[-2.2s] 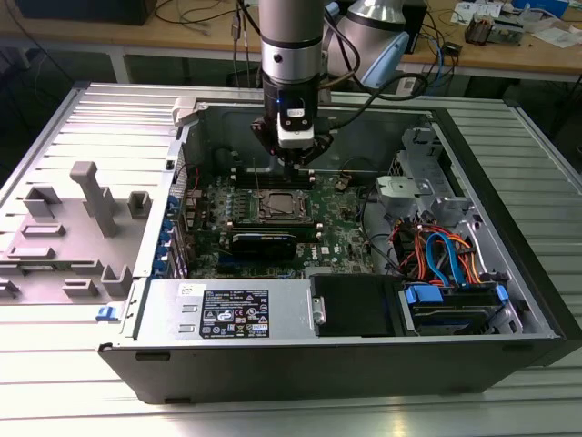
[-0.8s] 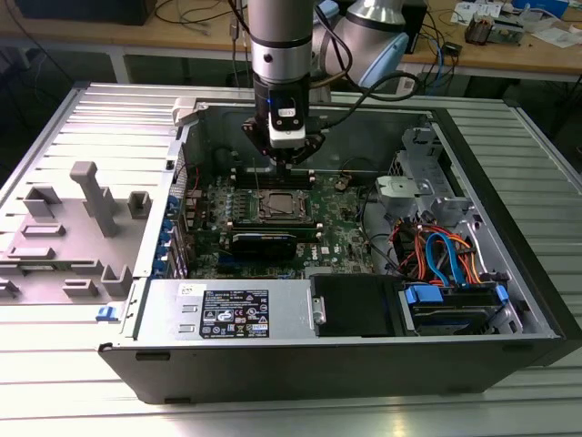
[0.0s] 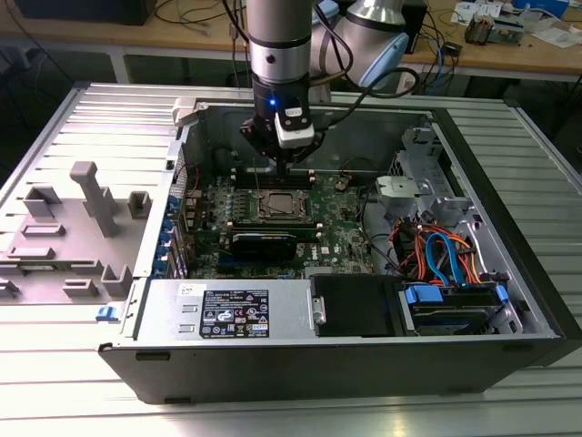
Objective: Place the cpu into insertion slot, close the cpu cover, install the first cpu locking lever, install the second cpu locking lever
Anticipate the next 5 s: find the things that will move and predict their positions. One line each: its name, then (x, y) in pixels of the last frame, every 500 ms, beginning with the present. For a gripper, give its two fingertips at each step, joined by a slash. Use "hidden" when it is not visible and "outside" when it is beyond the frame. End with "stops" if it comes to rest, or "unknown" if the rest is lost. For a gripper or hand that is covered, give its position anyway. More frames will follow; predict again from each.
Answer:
gripper: (283, 177)/(283, 177) (283, 176)/(283, 176) (283, 176)/(282, 176) (279, 176)/(279, 176) (279, 176)/(279, 176) (276, 176)/(276, 176) (265, 176)/(265, 176) (253, 176)/(253, 176) (248, 175)/(247, 175) (247, 172)/(246, 172) (247, 170)/(247, 170)

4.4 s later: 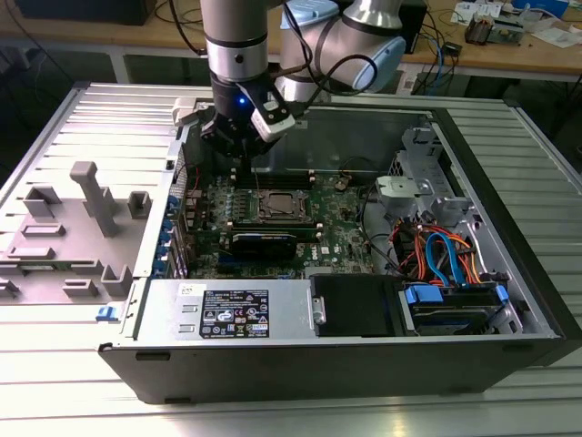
thin metal cpu locking lever: (256, 176) (256, 176) (256, 176) (257, 176) (258, 176) (259, 176) (260, 176) (265, 178) (276, 182) stops
gripper: (247, 173)/(246, 173) (247, 170)/(247, 170) (250, 168)/(249, 168) (253, 167)/(252, 167) (253, 167)/(253, 167) (253, 167)/(253, 167) (255, 167)/(255, 167) stops

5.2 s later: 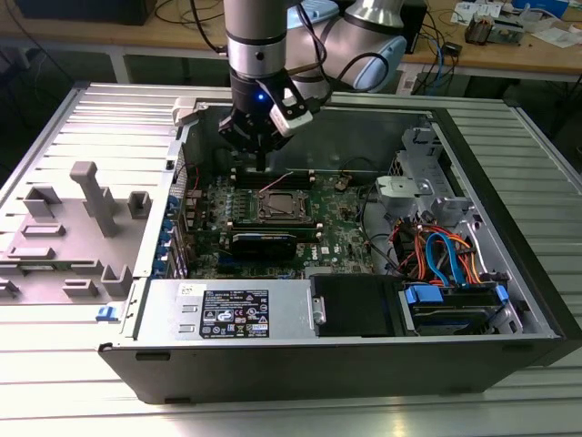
gripper: (261, 168)/(261, 168) (265, 169)/(265, 169) (267, 170)/(267, 170) (268, 170)/(267, 170) (268, 170)/(267, 170) (268, 170)/(267, 170) (268, 170)/(267, 170) (268, 170)/(267, 170) (269, 171)/(268, 171) (274, 172)/(274, 172) (278, 173)/(278, 173)

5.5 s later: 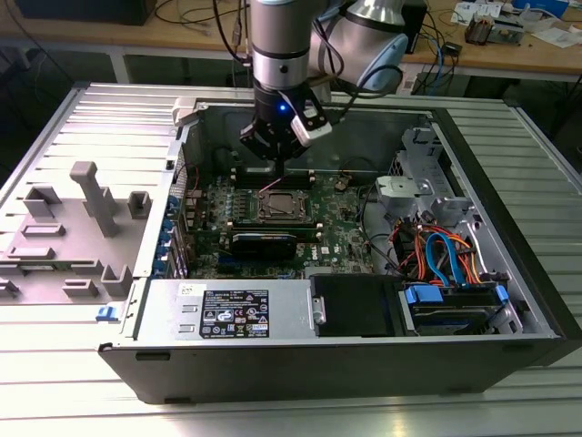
gripper: (279, 174)/(279, 174) (280, 175)/(280, 175) (282, 176)/(282, 176) (285, 177)/(285, 177) (287, 178)/(287, 178) (288, 179)/(288, 179) (288, 180)/(288, 180) (289, 181)/(288, 181) (290, 182)/(290, 182) stops

